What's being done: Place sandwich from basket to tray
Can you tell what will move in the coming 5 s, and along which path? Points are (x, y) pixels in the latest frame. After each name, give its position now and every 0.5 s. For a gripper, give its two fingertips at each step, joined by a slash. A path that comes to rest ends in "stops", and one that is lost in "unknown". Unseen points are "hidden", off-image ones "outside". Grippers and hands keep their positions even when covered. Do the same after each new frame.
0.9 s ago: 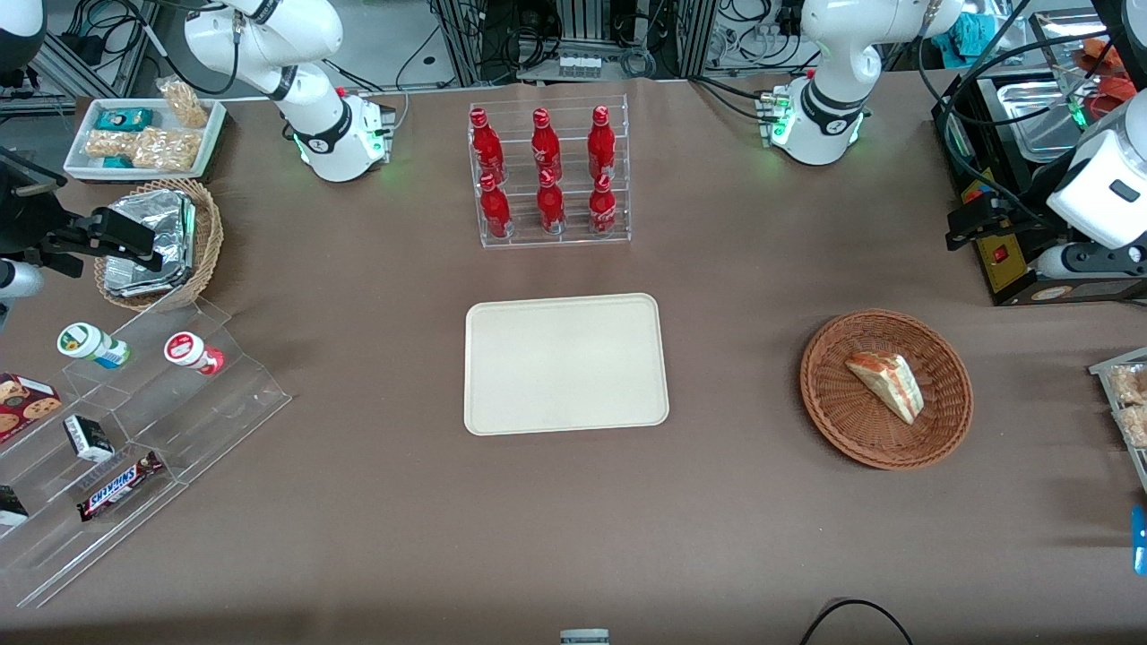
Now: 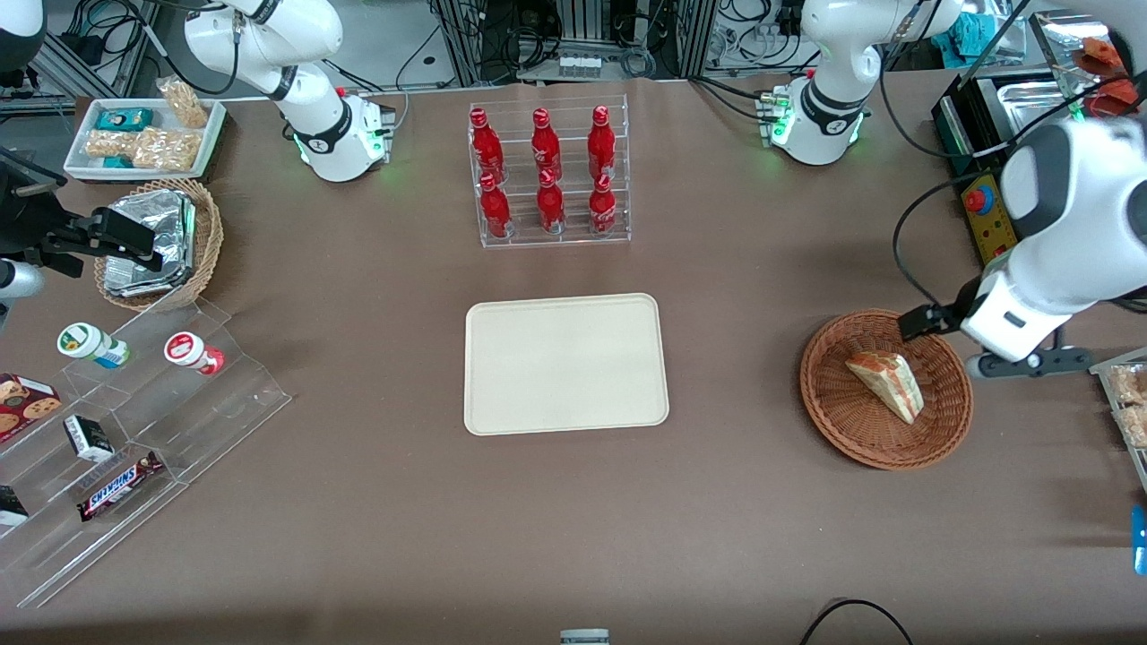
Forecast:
wedge sandwich: (887, 383) (887, 383) (887, 383) (887, 383) (874, 373) (770, 367) (626, 364) (571, 361) stops
gripper: (906, 336)/(967, 330) (887, 367)/(935, 349) (890, 394)/(919, 358) (877, 388)/(895, 359) (899, 348)/(907, 341) (774, 344)/(782, 343) (623, 340)/(630, 339) (559, 336)/(566, 335) (562, 342)/(571, 341) (538, 342)/(579, 336) (633, 351)/(684, 332)

